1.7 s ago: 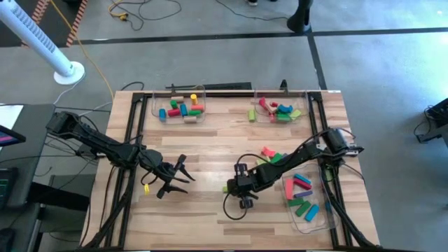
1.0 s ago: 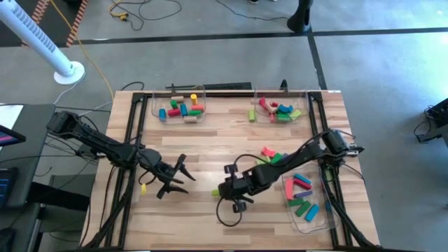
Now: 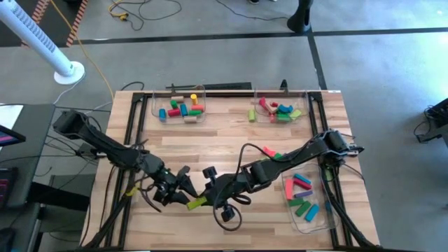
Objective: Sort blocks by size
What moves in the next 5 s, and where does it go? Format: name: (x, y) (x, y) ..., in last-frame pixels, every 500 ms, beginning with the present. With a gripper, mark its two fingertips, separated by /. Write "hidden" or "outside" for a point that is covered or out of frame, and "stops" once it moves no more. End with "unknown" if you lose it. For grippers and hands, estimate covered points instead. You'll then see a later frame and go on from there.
lime green long block: (197, 203) (198, 205) (198, 205) (199, 201) (203, 180) (202, 178) (202, 175) (203, 172) (206, 173) hidden hidden
robot's left gripper: (197, 198)/(192, 205) (195, 208)/(193, 211) (195, 209)/(193, 211) (196, 206)/(195, 207) (199, 182)/(198, 184) (198, 179)/(197, 182) (200, 174)/(199, 177) (201, 173)/(201, 176) (202, 173)/(201, 177) (204, 172)/(201, 183) (205, 175)/(200, 186)
robot's right gripper: (202, 205)/(199, 198) (203, 205)/(200, 198) (203, 205)/(200, 198) (212, 198)/(208, 185) (219, 190)/(219, 178) (211, 178)/(213, 166) (205, 174)/(207, 163) (206, 173)/(206, 167) (207, 173)/(208, 168) (229, 177)/(230, 172) (281, 194)/(283, 189)

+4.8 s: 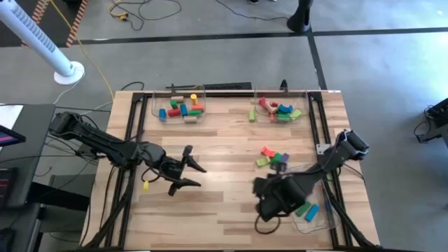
robot's right gripper: (265, 185)/(266, 180) (290, 204)/(292, 198) (311, 209)/(313, 204) (313, 208)/(316, 203) (311, 211)/(315, 206) (310, 214)/(318, 205) (295, 212)/(303, 203) (270, 209)/(274, 198) (256, 193)/(259, 181) (252, 167)/(256, 156) (262, 168)/(260, 159)

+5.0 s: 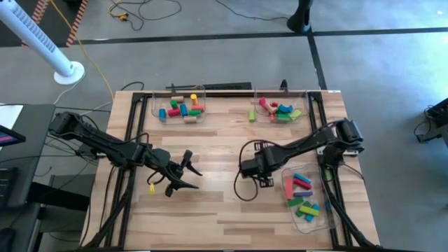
lime green arch block: hidden hidden hidden hidden hidden hidden hidden (213, 136) (221, 110) (236, 102) hidden
robot's left gripper: (201, 177)/(196, 187) (201, 177)/(196, 187) (201, 177)/(196, 187) (201, 177)/(196, 187) (201, 177)/(196, 187) (201, 177)/(196, 187) (204, 162)/(201, 173) (187, 144)/(186, 155) (180, 157)/(180, 167) (181, 158)/(182, 169) (184, 160)/(184, 171)
robot's right gripper: (262, 168)/(260, 159) (259, 169)/(257, 159) (261, 170)/(260, 159) (255, 168)/(254, 157) (255, 169)/(254, 158) (254, 169)/(253, 162) (225, 164)/(225, 156) (210, 140)/(209, 132) (211, 117)/(211, 109) (246, 107)/(248, 100) (264, 100)/(267, 94)

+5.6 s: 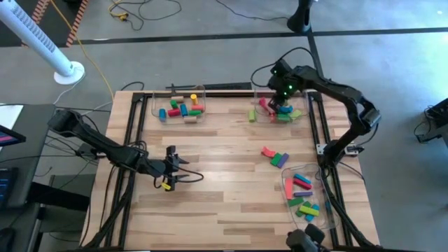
red arch block: (268, 152) (268, 152) (268, 152) (268, 152) (268, 152) (268, 152) (268, 152) (261, 149) (234, 141) stops
green rectangular block: (276, 159) (276, 159) (276, 159) (276, 159) (276, 159) (276, 159) (276, 159) (268, 169) (239, 206) stops
purple long block: (283, 160) (283, 160) (283, 160) (283, 160) (283, 160) (283, 160) (283, 160) (279, 165) (271, 178) (271, 178) hidden
robot's left gripper: (189, 164)/(189, 175) (190, 165)/(190, 175) (191, 165)/(190, 175) (191, 165)/(190, 175) (193, 164)/(192, 175) (195, 165)/(193, 176) (196, 166)/(193, 176) (197, 165)/(195, 176) (198, 169)/(195, 180) (211, 184)/(207, 195) (229, 198)/(226, 209)
robot's right gripper: (274, 103)/(277, 98) (277, 108)/(281, 104) (277, 109)/(282, 103) (274, 110)/(279, 104) (273, 121)/(278, 114) (282, 151)/(286, 142) (295, 151)/(299, 145) (275, 161)/(279, 156) (264, 162)/(267, 157) (265, 175)/(267, 168) (268, 187)/(270, 180)

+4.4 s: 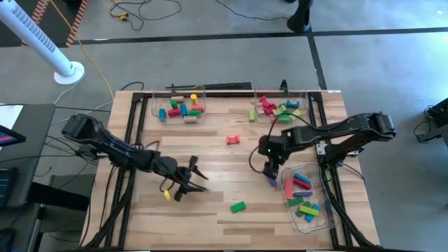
green rectangular block: (238, 207) (238, 207) (238, 207) (239, 207) (237, 202) (232, 192) (228, 181) (224, 170) (223, 165) stops
robot's left gripper: (207, 181)/(203, 191) (226, 197)/(222, 208) (238, 204)/(237, 215) (238, 202)/(239, 213) (235, 202)/(235, 207) (233, 186)/(233, 192) (227, 174)/(225, 180) (222, 167)/(220, 172) (222, 162)/(219, 167) (222, 159)/(219, 164) (222, 163)/(219, 168)
robot's right gripper: (265, 172)/(267, 166) (268, 185)/(270, 178) (269, 189)/(271, 181) (270, 193)/(271, 184) (263, 191)/(264, 182) (260, 190)/(260, 180) (245, 184)/(244, 175) (229, 173)/(228, 164) (222, 164)/(221, 156) (222, 167)/(222, 161) (223, 168)/(222, 164)

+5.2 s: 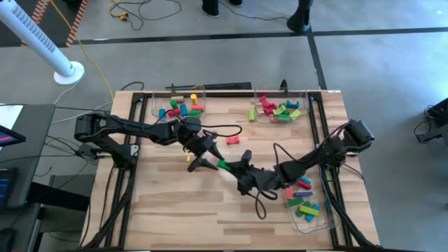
robot's left gripper: (223, 161)/(218, 169) (222, 146)/(219, 158) (225, 141)/(224, 152) (227, 139)/(226, 150) (226, 140)/(225, 151) (225, 132)/(226, 143) (224, 135)/(225, 145) (227, 135)/(228, 145) (229, 136)/(229, 146) (229, 136)/(229, 146) (232, 138)/(233, 147)
robot's right gripper: (226, 168)/(226, 164) (244, 172)/(245, 168) (272, 187)/(273, 182) (301, 195)/(304, 191) (310, 200)/(313, 196) (308, 202)/(312, 198) (308, 202)/(311, 198) (305, 206)/(312, 197) (301, 204)/(310, 193) (296, 201)/(305, 189) (294, 199)/(303, 187)

